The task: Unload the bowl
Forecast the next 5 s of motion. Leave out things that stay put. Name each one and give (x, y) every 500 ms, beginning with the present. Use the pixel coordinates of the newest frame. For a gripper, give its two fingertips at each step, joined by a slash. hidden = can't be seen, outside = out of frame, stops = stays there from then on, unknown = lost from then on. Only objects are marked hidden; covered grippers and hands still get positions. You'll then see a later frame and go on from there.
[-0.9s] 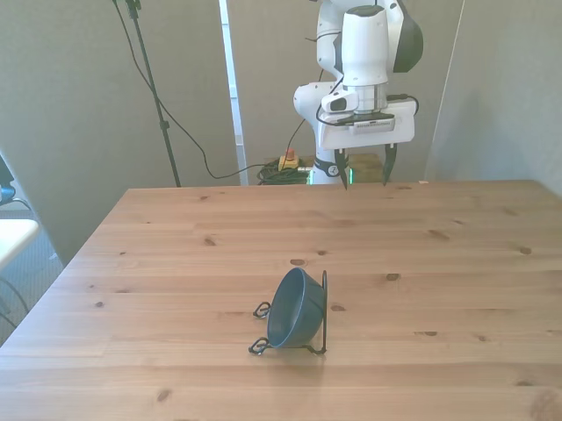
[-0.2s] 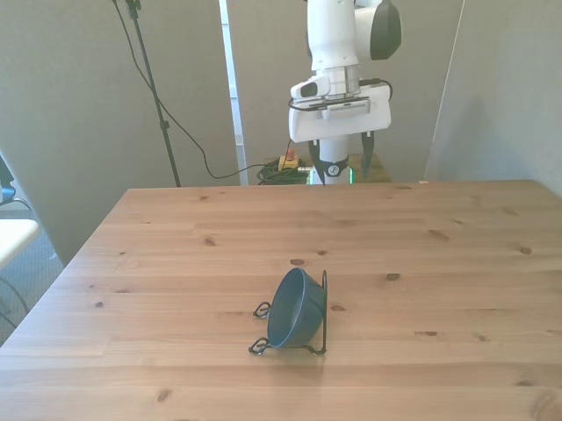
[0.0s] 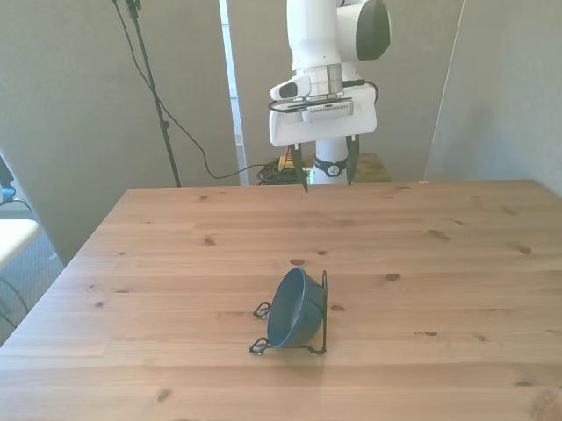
gripper: (308, 189)/(347, 183) (298, 221)/(342, 210) (289, 229)/(334, 218) (283, 249)/(329, 237) (275, 269)/(320, 250) (282, 281)/(323, 255) (291, 298)/(329, 269) (298, 301)/(333, 271) (299, 290)/(320, 271) (299, 282)/(307, 274) (298, 278)/(298, 277)

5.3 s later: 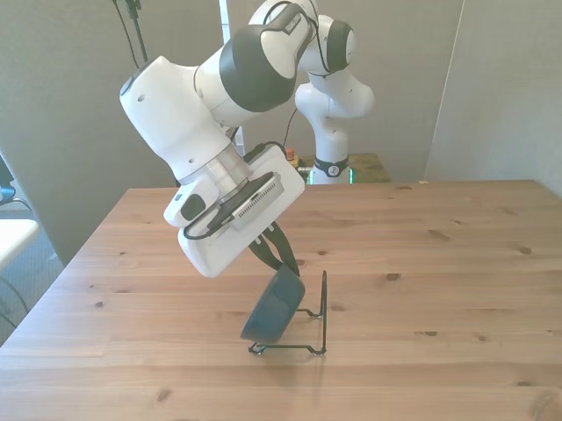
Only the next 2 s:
blue bowl: (274, 306) (286, 266) (315, 237) (344, 236) (349, 234)
gripper: (293, 274)/(293, 274) (303, 245)/(303, 245) (335, 211)/(335, 211) (367, 219)/(367, 219) (363, 220)/(363, 220)

